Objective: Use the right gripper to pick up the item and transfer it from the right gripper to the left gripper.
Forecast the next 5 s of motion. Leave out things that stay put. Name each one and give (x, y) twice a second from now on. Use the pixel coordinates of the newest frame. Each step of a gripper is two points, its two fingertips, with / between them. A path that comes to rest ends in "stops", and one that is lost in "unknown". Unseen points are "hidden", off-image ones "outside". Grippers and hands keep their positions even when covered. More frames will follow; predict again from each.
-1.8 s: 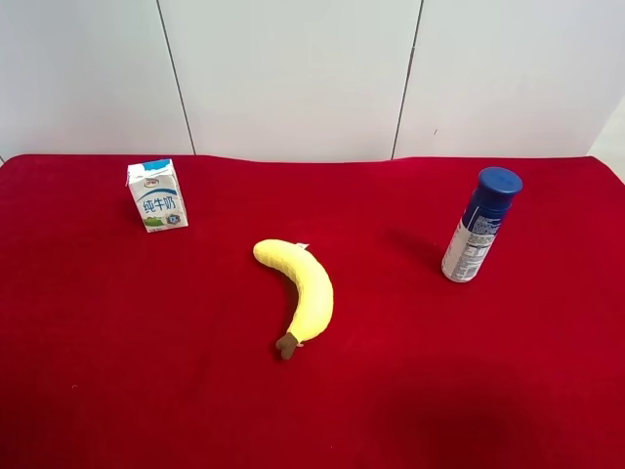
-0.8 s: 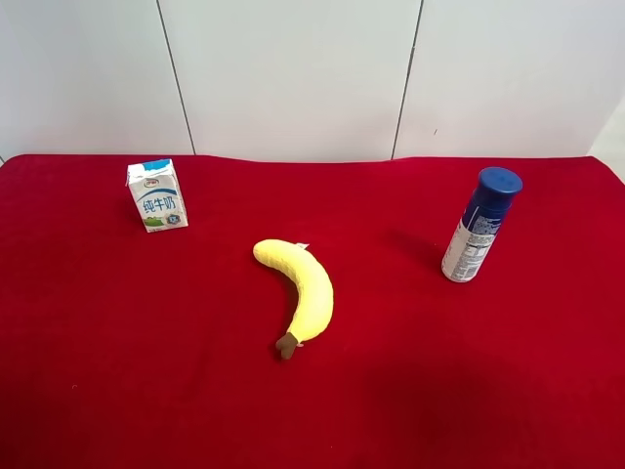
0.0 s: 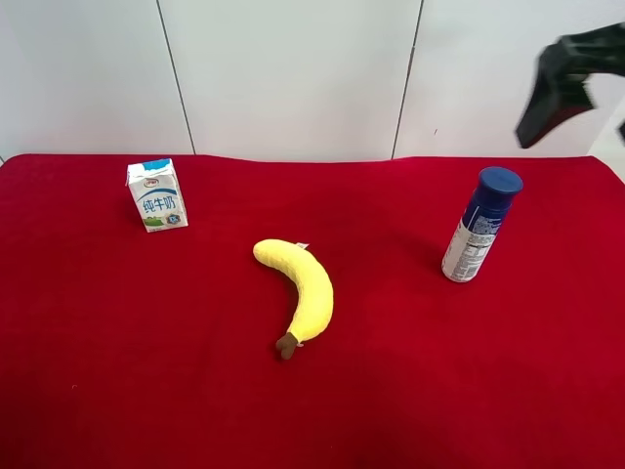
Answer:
blue and white bottle: (481, 226) (481, 226) (481, 226) (481, 226) (481, 226) (487, 188) (465, 168) (410, 172) (357, 174) (313, 171) (285, 169)
right gripper: (522, 147)/(623, 140) (476, 175)/(563, 169) (456, 203)/(534, 193) (458, 217)/(517, 208) (465, 223)/(507, 215) (471, 184)/(511, 180) (447, 164)/(487, 163) (392, 167)/(432, 169) (342, 164)/(383, 169) (302, 153)/(342, 163) (277, 144)/(315, 159)

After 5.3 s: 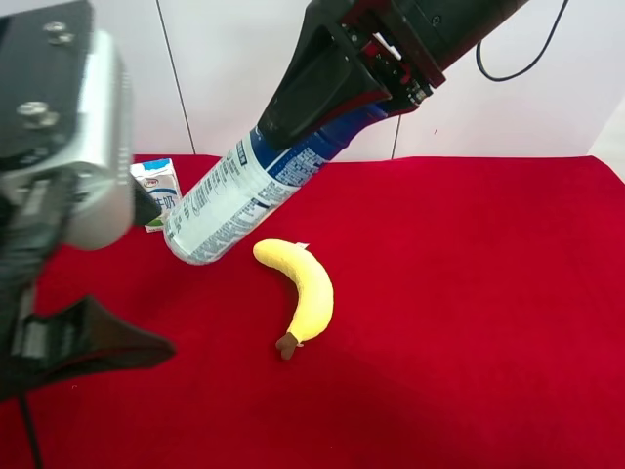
blue and white bottle: (274, 170) (268, 170) (262, 170) (259, 171) (248, 180) (247, 179) (245, 182) stops
left gripper: (160, 209)/(175, 351) (196, 178)/(226, 308) (223, 156)/(265, 274) (223, 163)/(260, 266) (217, 188)/(245, 244) (216, 188)/(244, 246) (212, 194)/(240, 253) (208, 200)/(236, 260) stops
right gripper: (269, 143)/(307, 159) (265, 142)/(303, 158) (261, 141)/(299, 157) (259, 140)/(297, 157) (240, 130)/(285, 151) (242, 130)/(289, 151) (275, 137)/(326, 135) (308, 144)/(363, 118) outside outside outside

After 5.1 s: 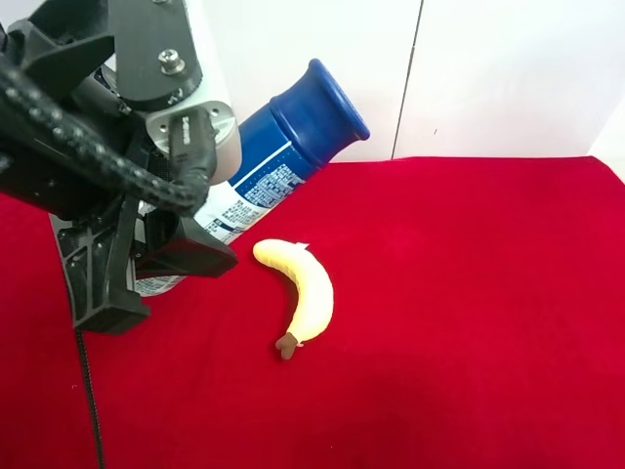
blue and white bottle: (244, 183) (245, 182) (245, 182) (245, 182) (249, 176) (253, 169) (252, 159) (191, 153) (108, 213) (54, 283) (66, 308)
left gripper: (209, 200)/(237, 261) (210, 199)/(238, 260) (210, 199)/(238, 260) (210, 199)/(238, 260) (213, 195)/(242, 256) (217, 189)/(247, 251) (213, 183)/(252, 242) (168, 171)/(209, 208) (91, 229)/(133, 250) (35, 298)/(81, 310) (42, 320)/(94, 327)

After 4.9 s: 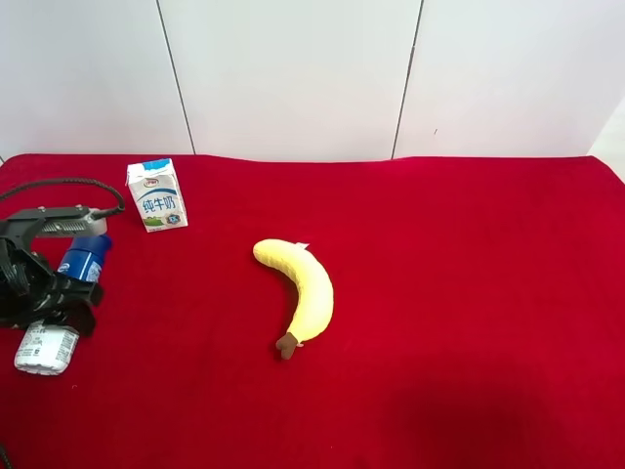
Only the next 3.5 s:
left gripper: (42, 320)/(90, 329) (42, 318)/(109, 320) (28, 301)/(112, 296) outside outside outside outside outside

